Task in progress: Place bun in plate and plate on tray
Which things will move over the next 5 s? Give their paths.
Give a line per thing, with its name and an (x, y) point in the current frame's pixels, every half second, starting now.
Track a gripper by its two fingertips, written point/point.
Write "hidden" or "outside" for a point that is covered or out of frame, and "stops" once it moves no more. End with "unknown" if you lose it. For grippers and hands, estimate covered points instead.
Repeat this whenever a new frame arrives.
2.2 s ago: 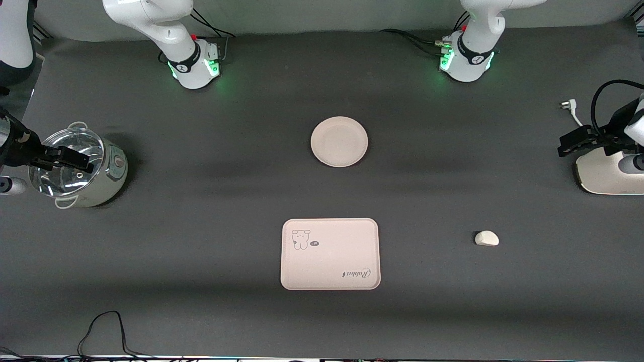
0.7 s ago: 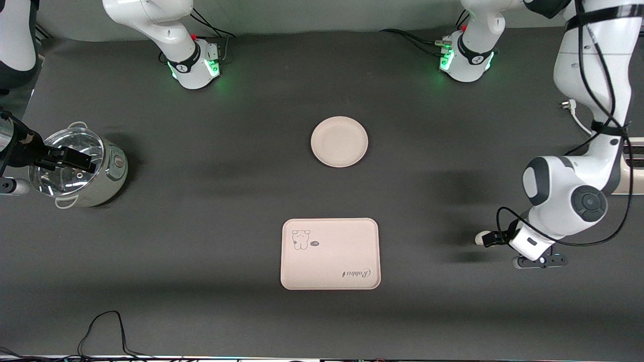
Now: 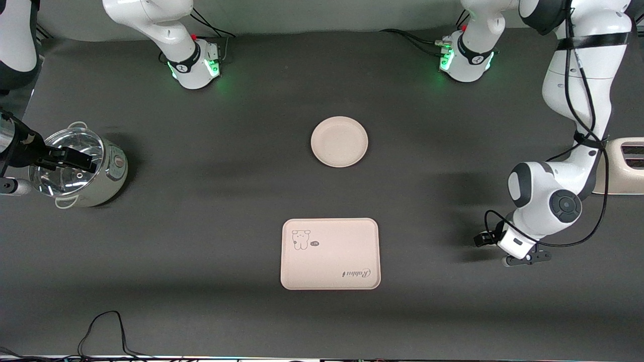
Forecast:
white bun: (487, 238) (486, 233) (447, 193) hidden hidden hidden hidden (348, 148) stops
robot's left gripper: (478, 245)/(500, 241) (482, 241)/(489, 241) (439, 199)/(444, 199) (362, 145)/(366, 144) (345, 145)/(349, 145) (340, 149)/(352, 146) (334, 152)/(359, 146) (351, 176)/(381, 169) (447, 177)/(487, 173) (543, 153)/(588, 149) (561, 144)/(605, 138)
robot's right gripper: (57, 166)/(93, 169) (57, 166)/(93, 169) (57, 166)/(93, 169) (57, 166)/(93, 169) (57, 166)/(93, 169) (57, 166)/(93, 169) (58, 166)/(94, 169) (73, 162)/(109, 163) (139, 137)/(175, 138) (228, 107)/(263, 106) (289, 86)/(322, 84)

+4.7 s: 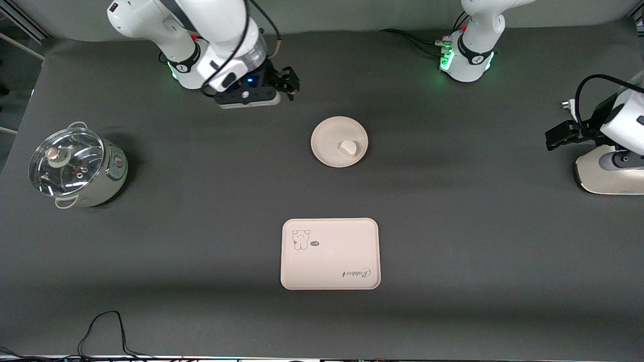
white bun: (348, 148) (348, 148) (348, 148) (348, 148) (348, 148) (348, 148) (348, 148) (348, 148) (347, 153) (352, 147) (354, 132)
round cream plate: (339, 142) (339, 142) (339, 142) (339, 142) (339, 142) (339, 142) (339, 142) (339, 142) (340, 146) (344, 139) (345, 125)
robot's left gripper: (550, 146)/(595, 142) (562, 144)/(606, 139) (552, 145)/(594, 141) (556, 146)/(599, 142) (565, 141)/(608, 140) (561, 144)/(604, 144) (562, 150)/(605, 150) stops
robot's right gripper: (256, 101)/(290, 98) (295, 84)/(328, 81) (287, 113)/(316, 110) (290, 138)/(315, 135) (297, 142)/(321, 140) (296, 148)/(319, 147) (299, 147)/(321, 147) (306, 148)/(318, 147) (311, 148)/(314, 148) (315, 144)/(316, 144) (314, 123)/(315, 123)

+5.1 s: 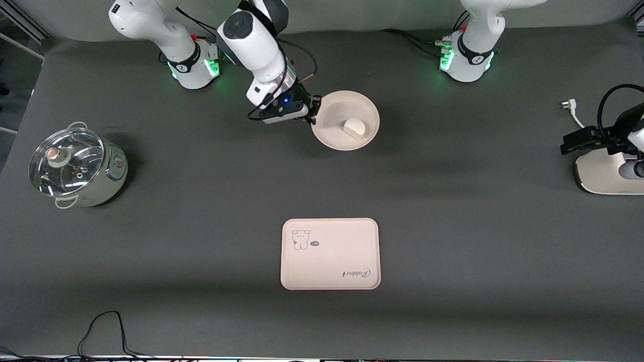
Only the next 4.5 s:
white bun: (354, 128) (340, 174) (344, 239) (341, 259) (339, 265) stops
round cream plate: (345, 121) (330, 165) (335, 229) (334, 248) (332, 254) stops
robot's right gripper: (312, 124)/(313, 123) (296, 167)/(297, 166) (297, 229)/(298, 229) (299, 245)/(300, 245) (300, 251)/(301, 251) (300, 251)/(302, 251) (294, 252)/(309, 253) (253, 235)/(282, 236) (148, 182)/(182, 182) (68, 152)/(105, 151)

